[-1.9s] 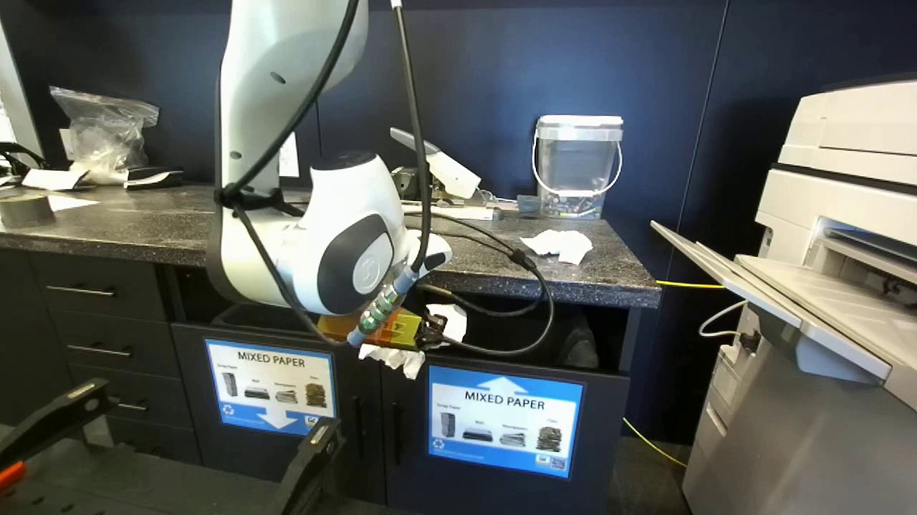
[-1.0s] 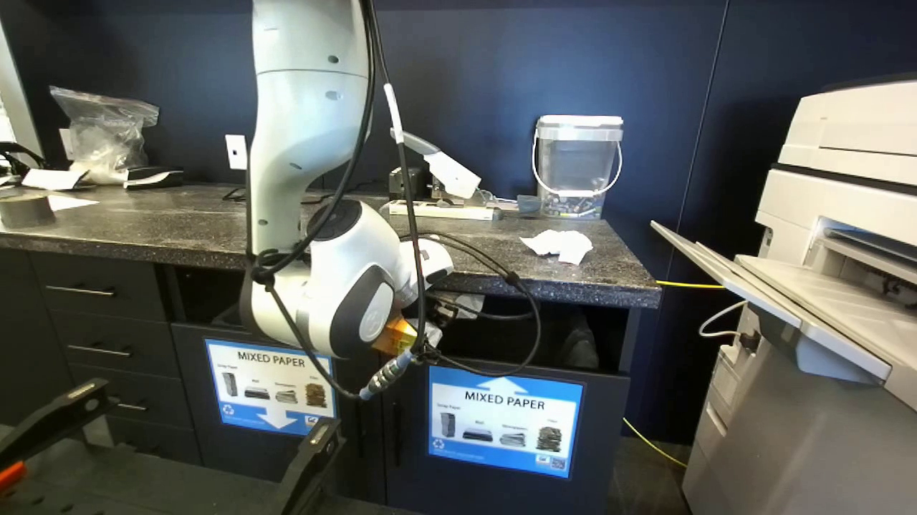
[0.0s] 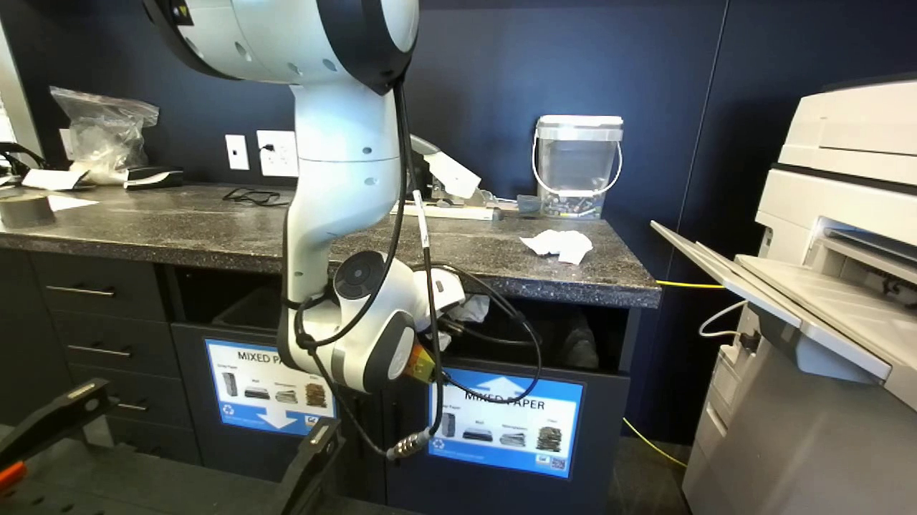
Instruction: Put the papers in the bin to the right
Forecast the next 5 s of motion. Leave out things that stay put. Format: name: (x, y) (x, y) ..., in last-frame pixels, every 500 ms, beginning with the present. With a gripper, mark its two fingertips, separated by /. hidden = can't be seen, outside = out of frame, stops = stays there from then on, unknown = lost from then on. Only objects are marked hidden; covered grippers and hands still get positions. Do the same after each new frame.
gripper: (450, 327)/(445, 325) (459, 334)/(440, 327) (473, 333)/(435, 327) (469, 333)/(427, 334) (466, 312)/(421, 320) (454, 310)/(400, 318) (516, 261)/(456, 271) (547, 206)/(493, 212) (574, 214)/(526, 213) (580, 228)/(541, 219) (571, 242)/(544, 230)

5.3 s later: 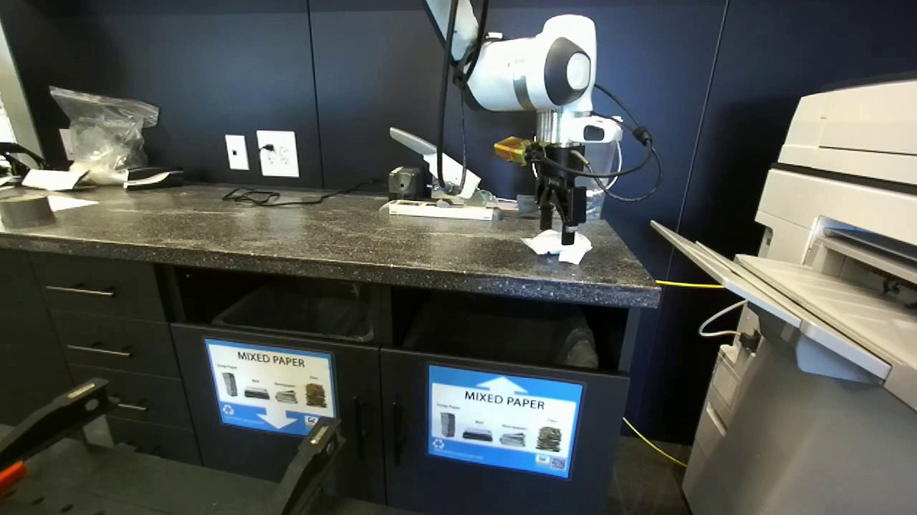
small crumpled white paper: (559, 245) (563, 247) (558, 245) (549, 240) (521, 242) (483, 247) (451, 269) (426, 303) (416, 322) (406, 341) (418, 343)
gripper: (570, 244)/(548, 231) (576, 258)/(559, 243) (574, 254)/(565, 246) (561, 250)/(557, 248) (533, 248)/(527, 246) (490, 256)/(484, 254) (456, 278)/(449, 277) (432, 310)/(424, 310) (410, 313)/(402, 313) (411, 338)/(403, 338) (432, 341)/(425, 341)

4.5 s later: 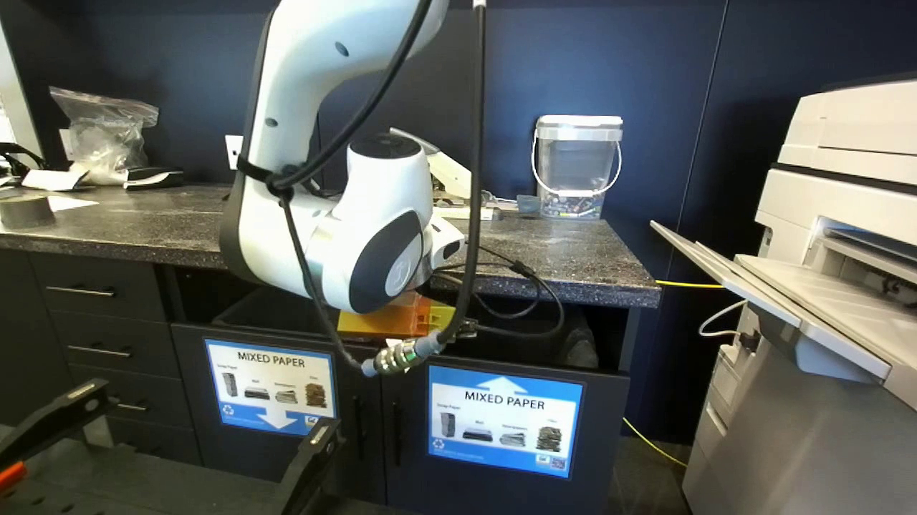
small crumpled white paper: (405, 342) (419, 343) (433, 344) (446, 345) hidden hidden hidden hidden hidden hidden hidden
gripper: (413, 340)/(405, 339) (434, 340)/(427, 340) (450, 326)/(444, 326) (459, 337)/(452, 335) (461, 321)/(455, 320) (459, 326)/(453, 324) (466, 328)/(439, 322) (473, 327)/(433, 321) (477, 324)/(435, 322) (472, 328)/(425, 330) (457, 298)/(405, 303)

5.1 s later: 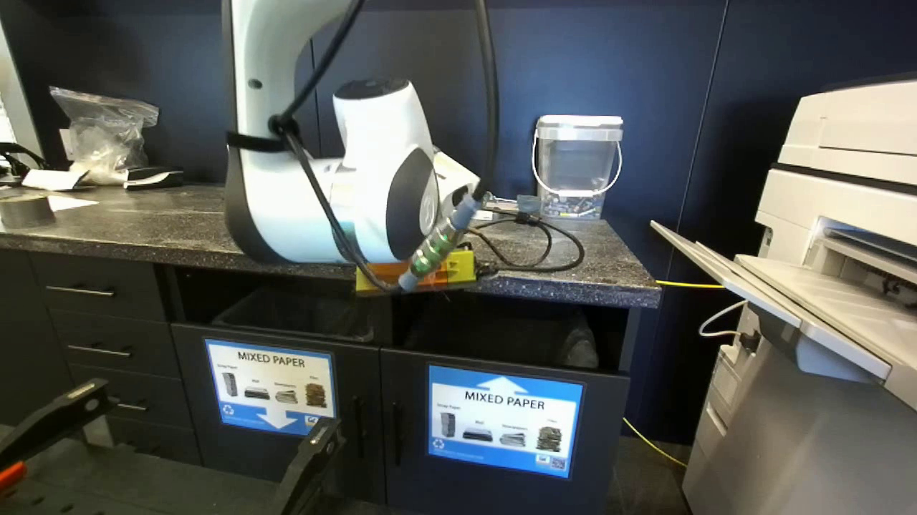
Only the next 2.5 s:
gripper: (458, 291)/(405, 297) (473, 227)/(415, 236) (489, 156)/(419, 172) (440, 12)/(355, 38) outside outside

